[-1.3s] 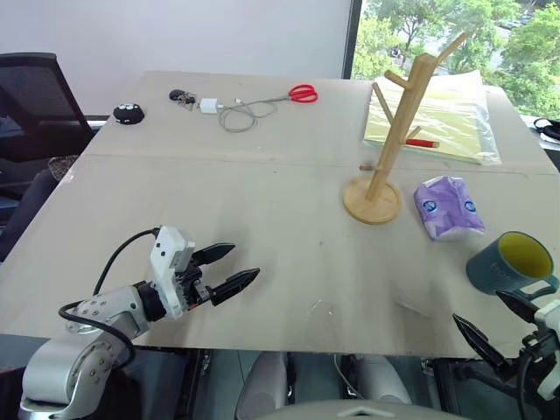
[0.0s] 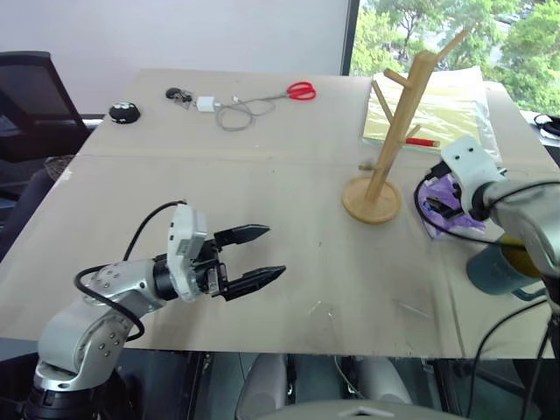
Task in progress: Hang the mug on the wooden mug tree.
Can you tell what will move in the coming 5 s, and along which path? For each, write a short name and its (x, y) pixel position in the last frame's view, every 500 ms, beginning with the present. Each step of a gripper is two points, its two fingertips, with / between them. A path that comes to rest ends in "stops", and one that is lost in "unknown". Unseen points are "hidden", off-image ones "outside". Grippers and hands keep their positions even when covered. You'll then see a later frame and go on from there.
purple tissue pack: (448, 208) (449, 206) (472, 191) hidden (558, 241) (558, 231) (558, 231) (558, 238) (558, 237) stops
teal mug with yellow interior: (511, 265) (511, 265) (511, 265) (508, 262) (513, 265) (508, 261) (506, 259) (510, 262) (509, 259) (508, 260) (502, 254)
left gripper: (270, 228)/(286, 268) (275, 230)/(294, 270) (280, 230)/(296, 276) (294, 219)/(306, 273) (321, 216)/(336, 277) (333, 220)/(345, 283) (333, 219)/(342, 282) (334, 215)/(343, 276) (331, 211)/(342, 268) (330, 218)/(341, 277) (331, 231)/(342, 293)
right gripper: (425, 200)/(455, 179) (428, 205)/(450, 189) (454, 185)/(468, 175) outside outside outside outside (510, 288)/(546, 290) (511, 286)/(555, 290) (521, 279)/(548, 279) (526, 267)/(535, 262)

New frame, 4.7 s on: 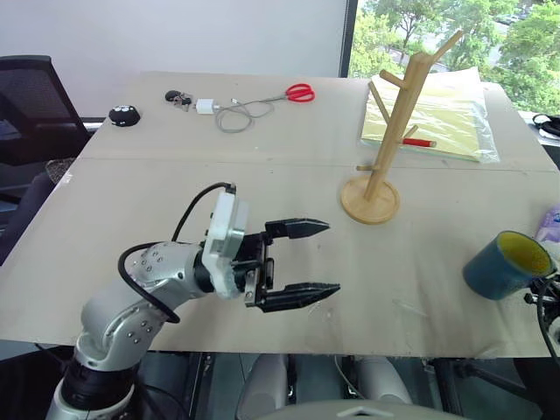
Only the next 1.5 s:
teal mug with yellow interior: (508, 265) (497, 247) (470, 182) (428, 168)
left gripper: (330, 226)/(340, 286) (333, 234)/(343, 298) (311, 180)/(328, 229) (284, 192)/(295, 237)
right gripper: (530, 278)/(540, 274) (523, 260)/(531, 254) (507, 186)/(514, 176) (455, 161)/(459, 150)

